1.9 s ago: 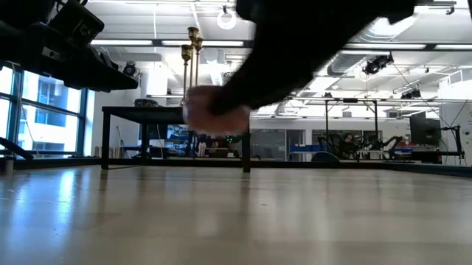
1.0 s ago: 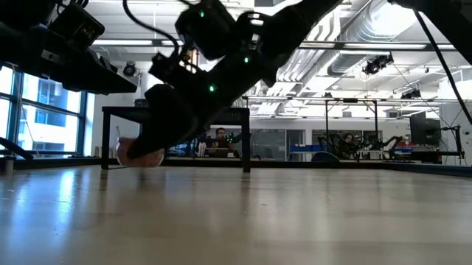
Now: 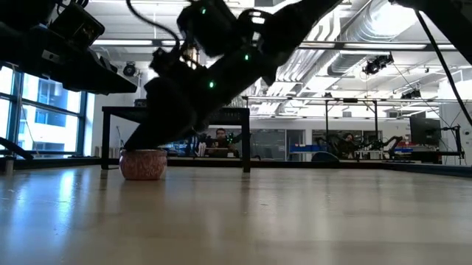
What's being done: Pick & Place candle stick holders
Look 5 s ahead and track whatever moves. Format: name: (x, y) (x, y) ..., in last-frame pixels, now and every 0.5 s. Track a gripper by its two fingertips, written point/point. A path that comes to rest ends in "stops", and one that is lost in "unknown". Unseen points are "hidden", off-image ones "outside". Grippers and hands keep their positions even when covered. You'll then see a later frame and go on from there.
pink textured round candle holder: (143, 165) (143, 165) (143, 165) (143, 165) (143, 165) (142, 162) (140, 140) (133, 77) (132, 88) (133, 96) (136, 99)
robot's left gripper: (135, 86)/(135, 86) (132, 95)/(131, 94) (141, 103)/(140, 102) (135, 138)/(118, 137) (155, 145)/(142, 140) (156, 166)/(142, 170) (152, 154)/(142, 152) (143, 78)/(144, 70) (131, 94)/(140, 92) (132, 105)/(143, 102) (135, 105)/(147, 102)
robot's right gripper: (126, 148)/(145, 147) (177, 107)/(185, 107) (234, 80)/(234, 80) (240, 73)/(240, 74) stops

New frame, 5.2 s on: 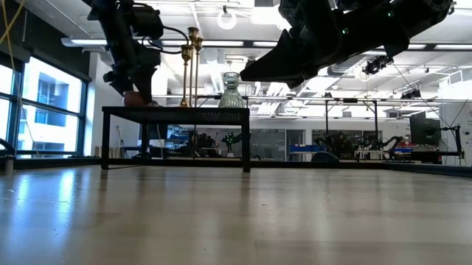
robot's left gripper: (135, 105)/(148, 102) (135, 101)/(148, 99) (143, 72)/(150, 70) (134, 55)/(134, 54) (142, 92)/(142, 91) (134, 86)/(134, 85) (126, 76)/(126, 75) stops
robot's right gripper: (241, 75)/(241, 75) (241, 75)/(241, 75) (241, 76)/(241, 76) (241, 76)/(241, 76) (261, 77)/(261, 77) (324, 77)/(324, 77) (339, 71)/(339, 71) (338, 74)/(338, 74) (348, 72)/(348, 72) (357, 80)/(357, 80) (356, 85)/(356, 85)

